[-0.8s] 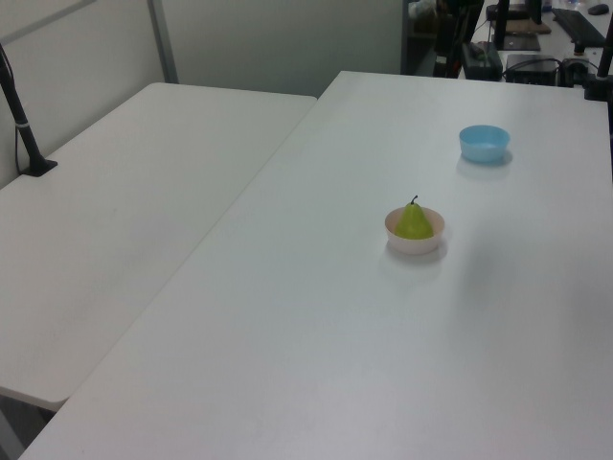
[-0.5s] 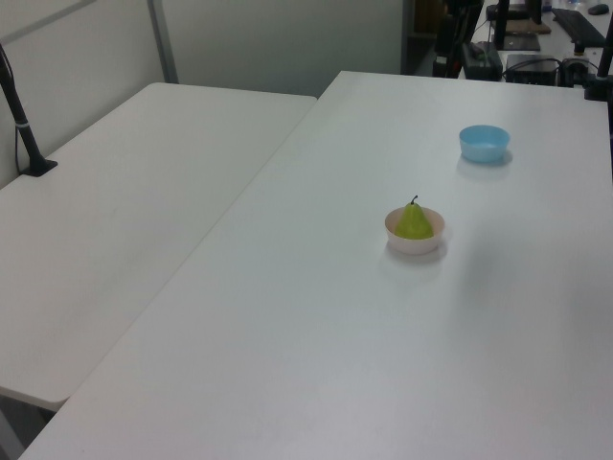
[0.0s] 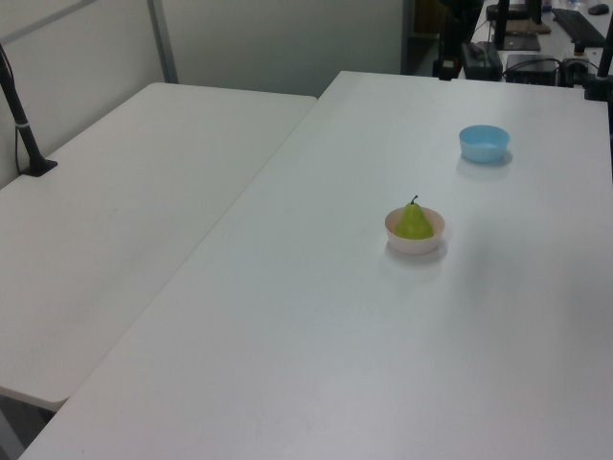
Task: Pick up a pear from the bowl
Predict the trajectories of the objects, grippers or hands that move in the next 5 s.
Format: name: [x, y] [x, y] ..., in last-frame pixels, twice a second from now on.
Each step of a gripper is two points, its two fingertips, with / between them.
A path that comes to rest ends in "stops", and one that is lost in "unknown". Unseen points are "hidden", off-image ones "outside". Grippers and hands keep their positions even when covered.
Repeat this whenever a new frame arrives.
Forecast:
green pear: [414, 224] [414, 224] [414, 224] [413, 224] [411, 224] [407, 213] [404, 170] [403, 108] [408, 89] [420, 103] [411, 134]
gripper: [446, 66]/[445, 82] [443, 96]/[454, 114] [428, 168]/[428, 192] [422, 199]/[421, 224] [416, 216]/[416, 239] [416, 220]/[415, 238] [412, 167]/[410, 184] [415, 106]/[410, 119] [413, 90]/[411, 102] [429, 105]/[431, 115] [413, 135]/[414, 146]

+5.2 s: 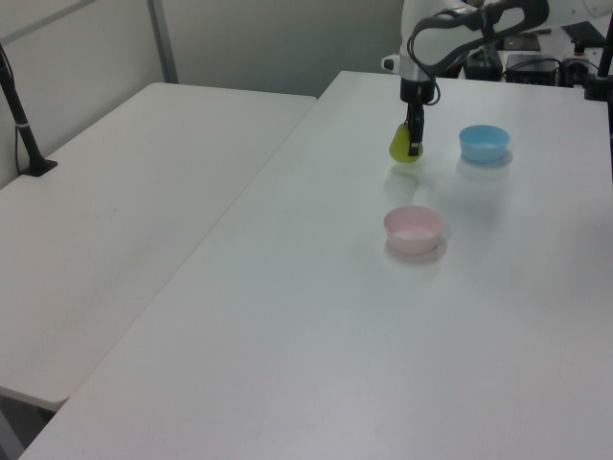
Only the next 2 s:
gripper: [413, 145]/[414, 156] [414, 153]/[415, 165] [410, 131]/[408, 147] [428, 76]/[423, 93] [446, 71]/[435, 88]

